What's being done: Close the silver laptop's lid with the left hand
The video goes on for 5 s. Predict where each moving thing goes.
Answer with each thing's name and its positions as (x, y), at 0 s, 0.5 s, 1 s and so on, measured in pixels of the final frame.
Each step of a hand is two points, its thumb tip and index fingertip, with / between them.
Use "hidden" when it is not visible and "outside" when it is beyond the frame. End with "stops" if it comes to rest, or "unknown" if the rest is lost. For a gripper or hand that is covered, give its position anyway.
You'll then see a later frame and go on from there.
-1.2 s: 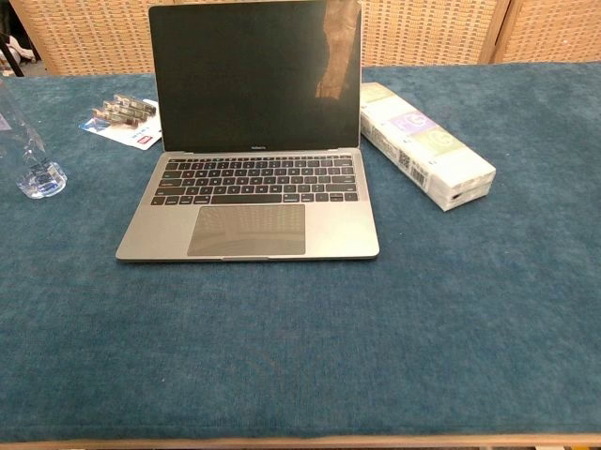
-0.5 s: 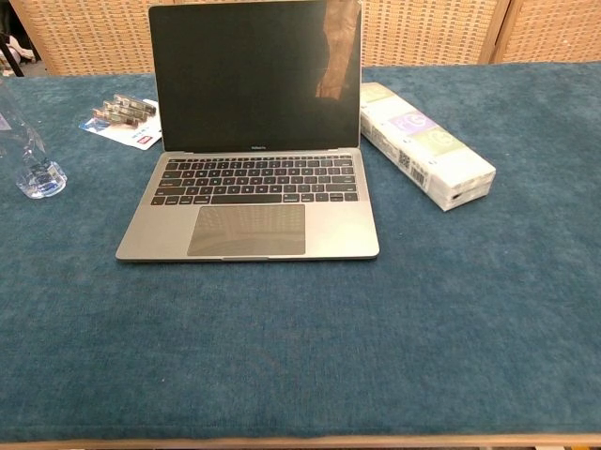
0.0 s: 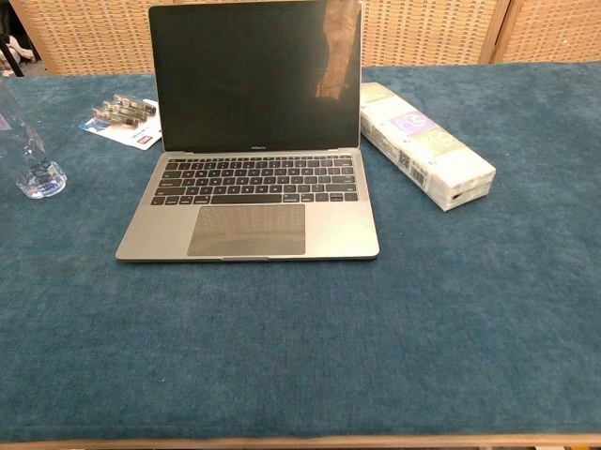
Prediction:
silver laptop: (252, 134) (252, 134) (252, 134) (252, 133) (252, 132) (257, 137) (262, 151) (260, 181) (258, 211) (258, 219) (259, 221)
black five-fingered robot hand: outside outside outside outside outside outside (299, 5)/(245, 45) (284, 38)/(227, 95) (273, 98)/(214, 164) (268, 104)/(216, 180) (264, 97)/(222, 182)

